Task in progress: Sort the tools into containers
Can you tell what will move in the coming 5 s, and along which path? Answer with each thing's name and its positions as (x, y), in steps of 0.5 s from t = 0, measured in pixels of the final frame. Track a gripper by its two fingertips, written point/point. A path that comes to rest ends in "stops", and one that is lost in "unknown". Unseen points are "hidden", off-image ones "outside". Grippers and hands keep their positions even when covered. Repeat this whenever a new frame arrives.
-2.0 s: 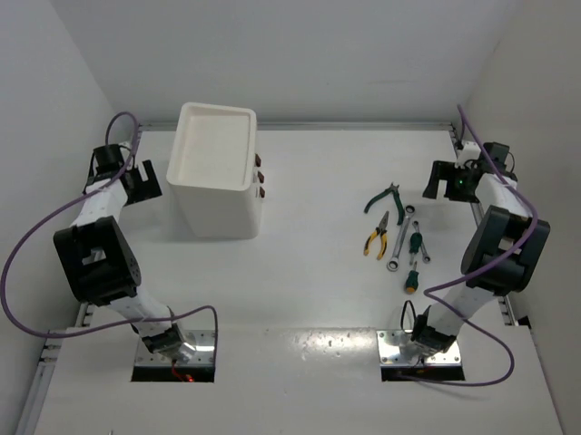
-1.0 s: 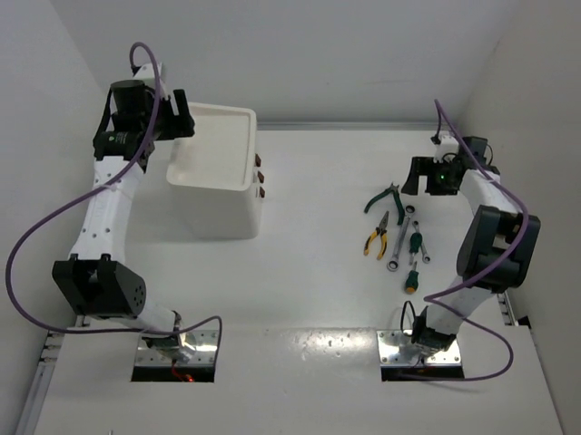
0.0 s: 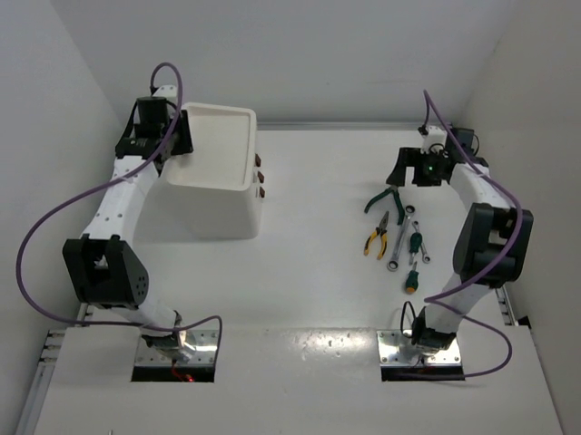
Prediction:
white three-drawer cabinet: (217, 170) (214, 171) (213, 171) (213, 171) (214, 170) (215, 169) (216, 169) (218, 169) (226, 168) (232, 168) (234, 168)
robot's left gripper: (173, 143)/(187, 142) (172, 146)/(177, 146) (175, 146)/(180, 146) (179, 143)/(184, 143) (183, 140)/(187, 140) stops
robot's right gripper: (388, 181)/(411, 181) (353, 174)/(372, 173) (306, 166)/(309, 163) (283, 158)/(282, 145) (269, 166)/(266, 154) (260, 168)/(260, 157) (258, 166)/(259, 161) (265, 164)/(265, 164) (296, 161)/(296, 161) (319, 164)/(319, 164) (355, 163)/(361, 156)

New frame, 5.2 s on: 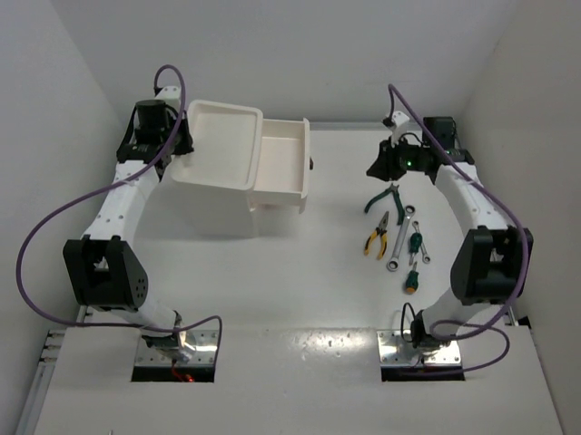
yellow-handled pliers: (377, 237) (377, 237) (377, 237) (377, 234) (379, 168) (345, 115) (298, 128) (285, 147) (281, 164) stops
robot's right gripper: (367, 173)/(369, 171) (382, 224)/(387, 225) (381, 241)/(392, 244) (384, 244)/(385, 245) (389, 187)/(389, 187) (343, 115)/(343, 114) (308, 133)/(308, 133) (289, 155)/(291, 155) (280, 138)/(284, 138) (326, 126)/(330, 125) (314, 163)/(314, 163)

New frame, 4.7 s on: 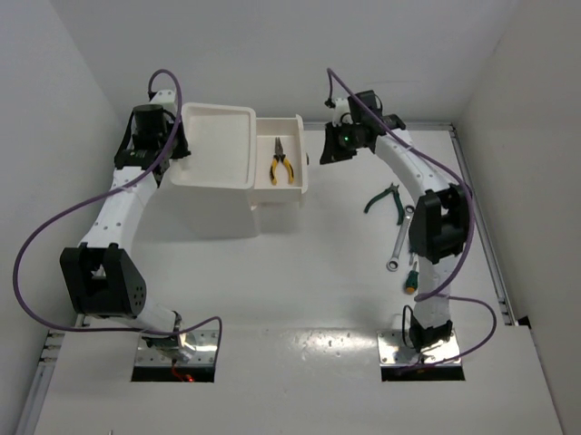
white three-drawer cabinet: (232, 168) (230, 168) (229, 168) (227, 166) (221, 167) (219, 166) (220, 165) (225, 164) stops
robot's left gripper: (182, 144)/(187, 144) (182, 144)/(187, 144) (182, 144)/(187, 144) (181, 143)/(186, 143) (182, 142)/(187, 142) (183, 141)/(188, 140) (187, 137)/(203, 138) (193, 136)/(198, 137) stops
robot's right gripper: (323, 161)/(323, 161) (305, 165)/(305, 165) (298, 168)/(298, 168) (297, 159)/(297, 159) (274, 153)/(274, 153) (256, 157)/(262, 156) (294, 155)/(298, 151) (286, 178)/(287, 170) (275, 179)/(277, 166) (270, 183)/(272, 172) (270, 175)/(270, 175)

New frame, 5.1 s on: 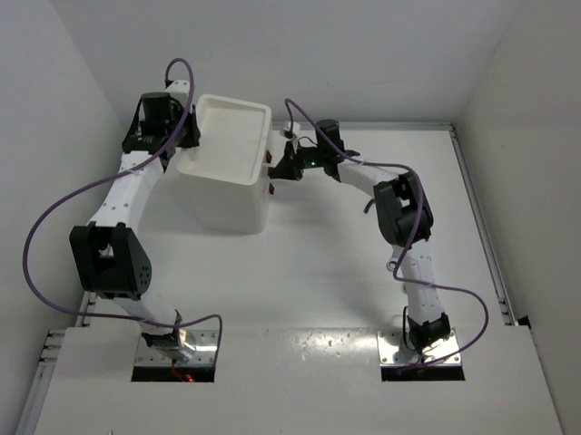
white three-drawer cabinet: (226, 164) (235, 164) (240, 165) stops
robot's right gripper: (272, 175)/(272, 175) (298, 174)/(298, 174) (323, 177)/(324, 176) (340, 173)/(343, 168) (326, 180)/(331, 169) (372, 170)/(382, 165) (407, 222)/(419, 220) (411, 245)/(425, 247) (410, 237)/(422, 239) (409, 239)/(420, 241) (409, 244)/(418, 245)

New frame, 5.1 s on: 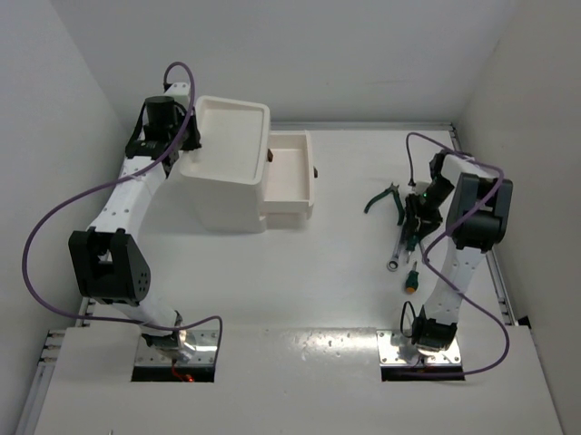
green stubby screwdriver: (412, 245) (358, 166) (297, 153) (293, 172) (296, 183) stops
green stubby screwdriver with orange cap: (412, 280) (412, 280) (412, 280) (412, 280) (412, 280) (412, 280) (412, 280) (412, 280) (415, 280) (411, 254) (356, 157)
robot's right gripper: (407, 239)/(415, 241) (369, 145)/(375, 146) (286, 137)/(295, 137) (325, 136)/(338, 136) (406, 234)/(420, 228) (413, 280)/(429, 276) (409, 286)/(427, 284) (407, 286)/(424, 284) (413, 291)/(420, 290) (406, 265)/(414, 264) (355, 164)/(361, 163)

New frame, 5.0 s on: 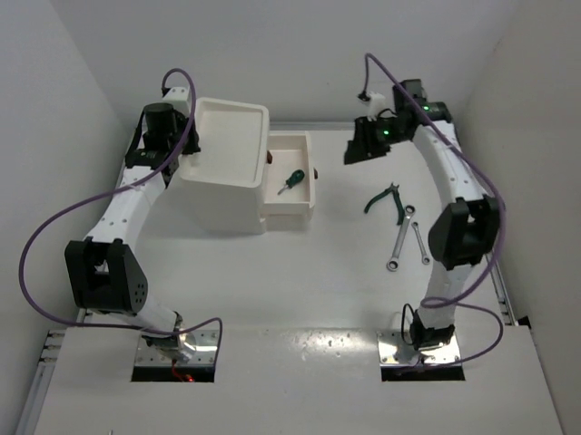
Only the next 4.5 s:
green stubby screwdriver with orange cap: (355, 154) (304, 156) (276, 159) (282, 166) (292, 173) (291, 174) (287, 174) (285, 174) (284, 171) (283, 168)
robot's right gripper: (347, 162)/(353, 161) (289, 162)/(293, 161) (287, 157)/(296, 156) (357, 154)/(357, 154) (324, 187)/(326, 187) (316, 185)/(318, 186) (304, 197)/(307, 197) (306, 186)/(310, 186) (305, 183)/(310, 184) (309, 176)/(316, 176)

